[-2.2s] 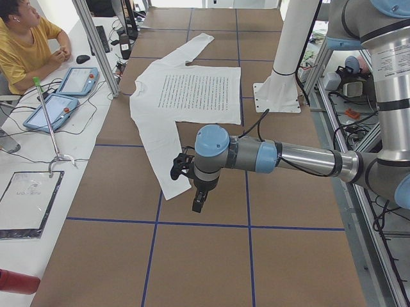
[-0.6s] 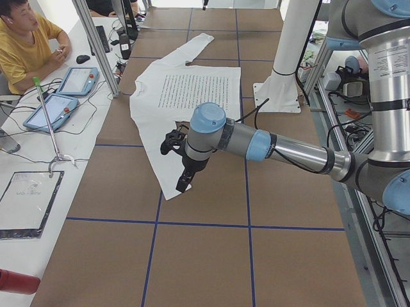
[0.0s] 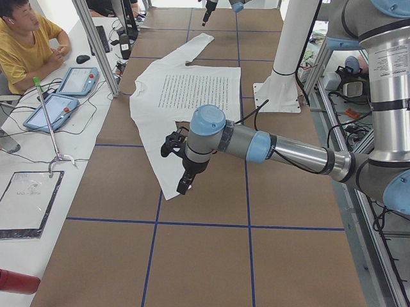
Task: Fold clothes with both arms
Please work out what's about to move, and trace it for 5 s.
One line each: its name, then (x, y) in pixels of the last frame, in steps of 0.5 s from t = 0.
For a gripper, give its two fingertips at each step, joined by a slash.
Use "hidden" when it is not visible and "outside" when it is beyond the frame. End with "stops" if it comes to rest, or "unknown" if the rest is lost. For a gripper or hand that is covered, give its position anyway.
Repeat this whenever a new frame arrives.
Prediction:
robot's left gripper: (183, 192)/(194, 173) (184, 193)/(195, 174) (185, 194)/(197, 175) (186, 195)/(197, 175) (187, 196)/(198, 176) (187, 196)/(198, 176) (187, 196)/(198, 177) (187, 197)/(198, 177) (187, 198)/(198, 178) (187, 200)/(198, 180) (188, 202)/(198, 181)
robot's right gripper: (203, 27)/(206, 23) (204, 36)/(207, 31) (207, 38)/(209, 35) (209, 39)/(211, 35) (210, 38)/(210, 38) (207, 36)/(207, 36) (191, 29)/(191, 29) (172, 26)/(172, 26) (167, 46)/(167, 46) (169, 66)/(169, 66) (175, 84)/(175, 84)

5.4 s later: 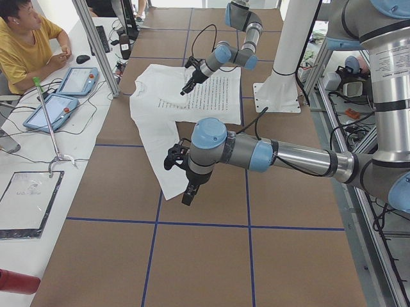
robot's left gripper: (188, 202)/(198, 182) (170, 183)/(184, 165) (153, 137)/(170, 124) (171, 109)/(184, 96) (185, 94)/(193, 81) (190, 92)/(194, 80) (184, 95)/(185, 85) (182, 98)/(182, 91) (186, 98)/(186, 92) (186, 97)/(186, 96) (185, 98)/(185, 97)
robot's right gripper: (181, 94)/(182, 91) (172, 86)/(177, 79) (166, 58)/(170, 51) (175, 34)/(176, 27) (184, 17)/(183, 11) (188, 10)/(187, 5) stops

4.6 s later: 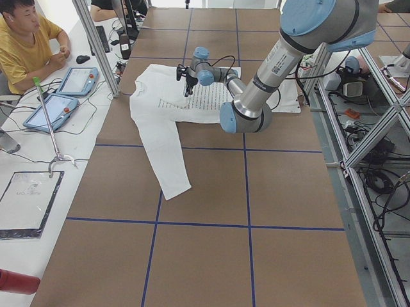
robot's left gripper: (186, 97)/(186, 97) (184, 98)/(184, 98) (173, 105)/(173, 105) (165, 110)/(165, 110) (158, 116)/(159, 114) (150, 133)/(160, 123) (161, 166)/(172, 154) (169, 183)/(180, 170) (174, 192)/(184, 180) (178, 192)/(186, 181) (182, 190)/(190, 180)

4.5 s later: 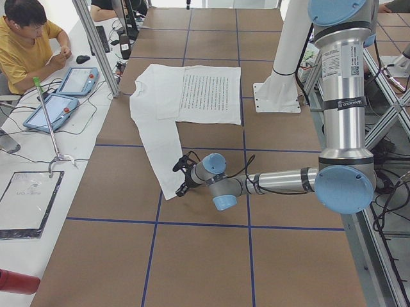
white long-sleeve printed shirt: (178, 109) (178, 109) (178, 109) (178, 109) (180, 105) (182, 101) (183, 97) (185, 96) stops
robot's left gripper: (178, 192)/(186, 182) (182, 190)/(190, 180) (183, 189)/(189, 182) (185, 182)/(186, 182) (176, 149)/(176, 149) (162, 106)/(162, 106) (168, 69)/(168, 68) (179, 62)/(179, 62) (196, 66)/(196, 65) (194, 70)/(196, 62) (178, 79)/(184, 69)
robot's right gripper: (188, 10)/(188, 5) (188, 10)/(188, 5) (188, 10)/(188, 5) (188, 10)/(188, 5) (188, 10)/(188, 5) (188, 10)/(188, 5) (188, 10)/(188, 5) (188, 11)/(188, 5) (188, 11)/(188, 5) (188, 13)/(187, 7) (183, 28)/(183, 22)

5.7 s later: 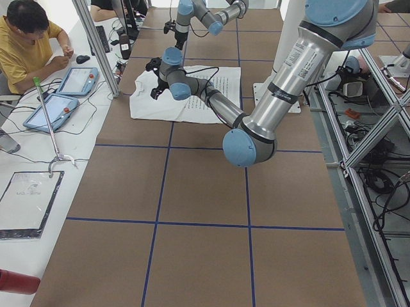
robot's left gripper: (156, 99)/(168, 91) (153, 107)/(167, 98) (154, 107)/(168, 99) (154, 107)/(168, 99) (155, 106)/(169, 97) (156, 105)/(169, 96) (170, 104)/(181, 93) (196, 111)/(202, 99) (223, 124)/(225, 111) (232, 126)/(232, 118) (235, 124)/(236, 119)
robot's right gripper: (176, 60)/(180, 52) (177, 82)/(182, 72) (186, 88)/(191, 77) (190, 86)/(193, 74) (188, 73)/(188, 60) (187, 60)/(185, 47) (196, 54)/(196, 44) (206, 54)/(208, 48) (220, 58)/(223, 52) (224, 58)/(226, 52) (224, 58)/(227, 52)

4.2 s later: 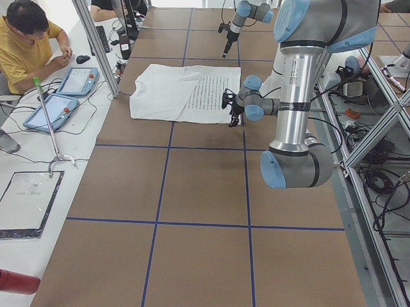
robot's left gripper: (229, 126)/(230, 115) (232, 125)/(233, 119) (237, 124)/(237, 119) (239, 123)/(239, 120) (240, 115)/(240, 115) (241, 107)/(241, 107) stops
robot's right gripper: (223, 58)/(225, 52) (224, 58)/(226, 52) (224, 58)/(227, 52) (225, 59)/(227, 53) (225, 59)/(228, 53) (229, 63)/(232, 57) (234, 67)/(235, 63) (236, 69)/(237, 65) stops

